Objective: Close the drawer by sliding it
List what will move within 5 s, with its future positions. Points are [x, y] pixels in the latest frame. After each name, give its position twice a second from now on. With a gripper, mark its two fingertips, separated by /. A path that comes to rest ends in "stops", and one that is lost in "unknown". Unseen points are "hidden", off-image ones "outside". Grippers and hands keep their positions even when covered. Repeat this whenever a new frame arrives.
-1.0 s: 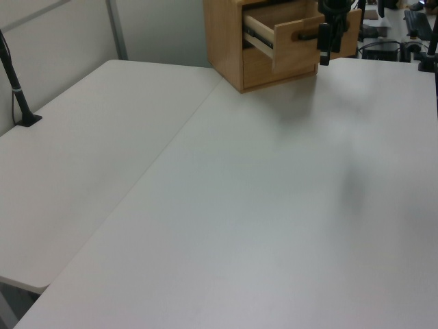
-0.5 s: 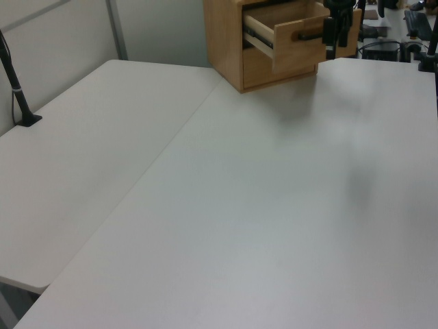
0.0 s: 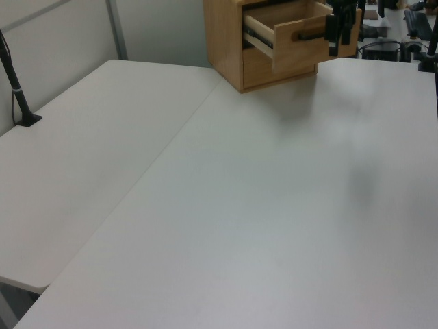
wooden drawer with black handle: [301, 33] [301, 33] [301, 33] [301, 33] [300, 32] [287, 25] [279, 21] [276, 19] [273, 18] [271, 17] [269, 16]
gripper: [345, 45]/[334, 56] [344, 45]/[338, 48] [332, 43]/[331, 44] [320, 45]/[318, 46] [310, 46]/[309, 47] [302, 32]/[301, 33] [298, 21]/[296, 21] [294, 25]/[292, 26] [293, 22]/[291, 23] stops

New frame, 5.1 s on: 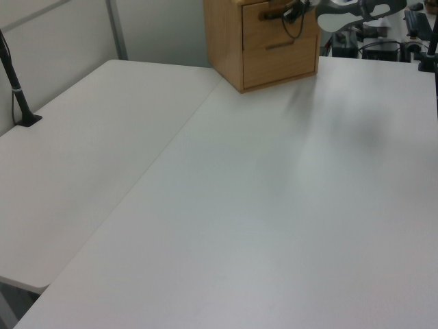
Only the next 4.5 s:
gripper: [291, 21]/[289, 22] [291, 21]/[289, 22] [289, 21]/[286, 22] [283, 32]/[275, 35] [302, 46]/[284, 58] [310, 52]/[297, 65] [302, 58]/[294, 72] [304, 58]/[296, 71] [312, 46]/[302, 55] [309, 49]/[300, 60]

